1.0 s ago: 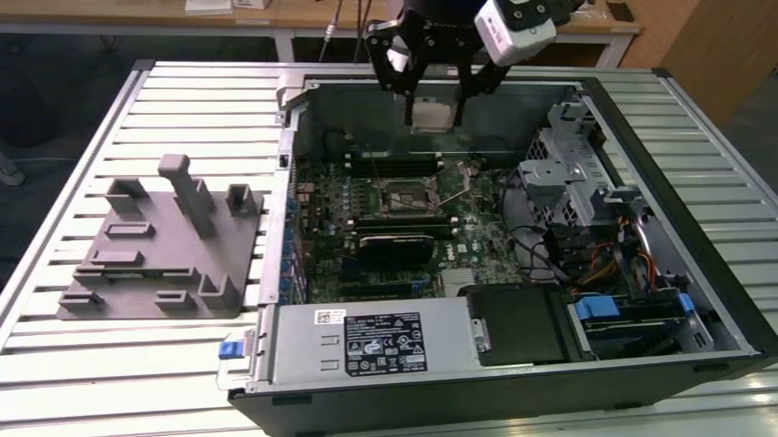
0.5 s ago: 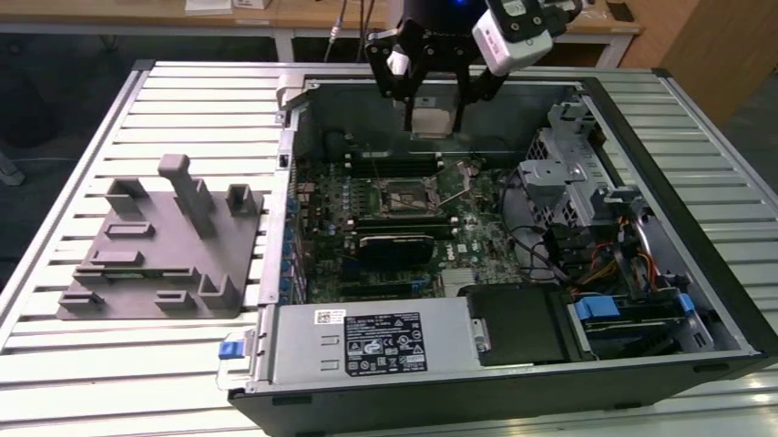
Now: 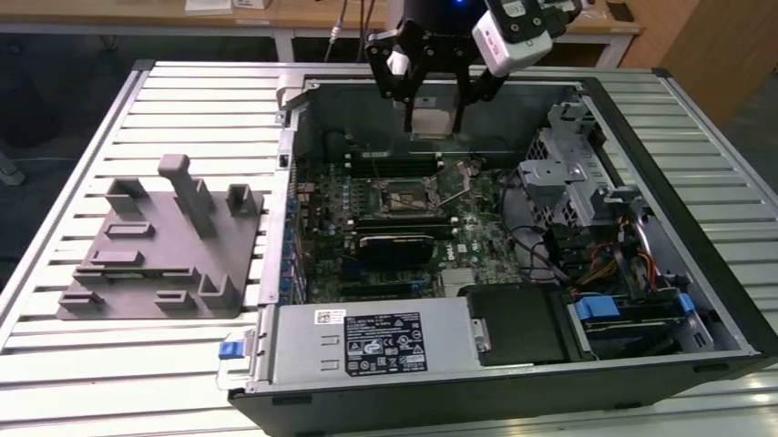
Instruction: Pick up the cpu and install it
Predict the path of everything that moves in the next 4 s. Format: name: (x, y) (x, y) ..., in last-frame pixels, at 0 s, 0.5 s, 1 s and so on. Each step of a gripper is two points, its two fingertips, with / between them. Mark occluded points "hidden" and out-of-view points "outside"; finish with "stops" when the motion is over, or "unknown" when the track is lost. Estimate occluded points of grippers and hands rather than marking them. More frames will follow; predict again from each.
silver square CPU: (430, 123) (430, 126) (429, 131) (428, 135) (427, 137) (427, 138) (426, 142) stops
gripper: (451, 136)/(411, 135) (450, 138)/(411, 137) (449, 144)/(410, 143) (447, 147)/(409, 146) (446, 148)/(408, 147) (445, 150)/(408, 149) (444, 153)/(407, 152) stops

